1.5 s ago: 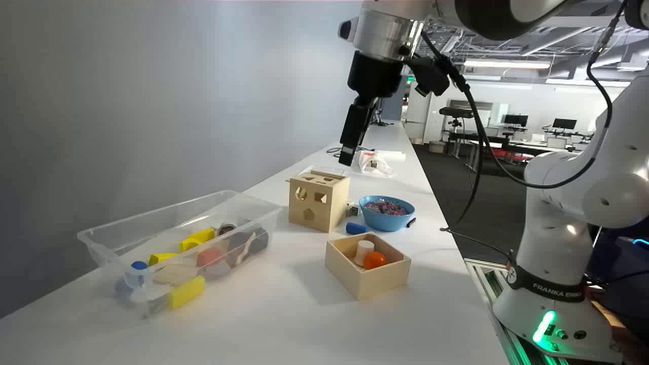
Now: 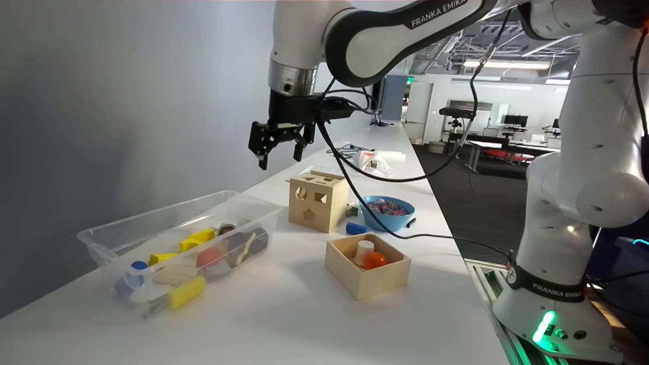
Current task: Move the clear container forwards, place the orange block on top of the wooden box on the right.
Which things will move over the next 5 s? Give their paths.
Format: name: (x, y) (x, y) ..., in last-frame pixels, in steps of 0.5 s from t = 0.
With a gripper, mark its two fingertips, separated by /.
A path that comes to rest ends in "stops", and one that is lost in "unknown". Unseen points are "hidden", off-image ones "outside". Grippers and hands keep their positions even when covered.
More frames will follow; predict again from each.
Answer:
clear plastic container: (182, 249) (182, 249) (182, 249) (182, 249) (198, 252) (226, 258) (254, 264) (260, 266) (262, 267) stops
orange block: (210, 260) (210, 260) (210, 260) (210, 260) (222, 261) (245, 264) (268, 267) (273, 269) (275, 270) stops
gripper: (295, 159)/(263, 166) (298, 172)/(269, 182) (288, 193)/(262, 204) (288, 198)/(262, 209) (278, 217)/(266, 222) (278, 220)/(276, 222) (295, 215)/(295, 217) (302, 210)/(301, 218) (292, 179)/(280, 194) (292, 193)/(274, 212) (292, 206)/(274, 226)

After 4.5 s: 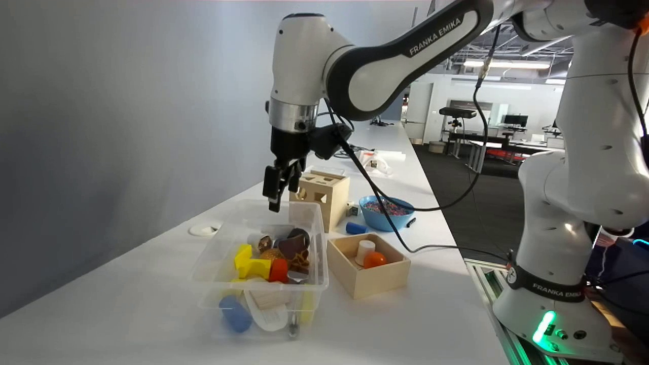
orange block: (278, 271) (278, 271) (278, 271) (278, 271) (276, 272) (273, 269) (276, 226) (290, 180) (304, 161) (311, 152) (315, 149)
gripper: (291, 191)/(274, 209) (292, 206)/(274, 226) (278, 230)/(265, 253) (281, 259)/(272, 283) (277, 264)/(271, 283) (273, 268)/(270, 280) (267, 221)/(260, 232) (294, 167)/(284, 173) (304, 159)/(294, 163) (311, 146)/(300, 149) (318, 146)/(308, 149)

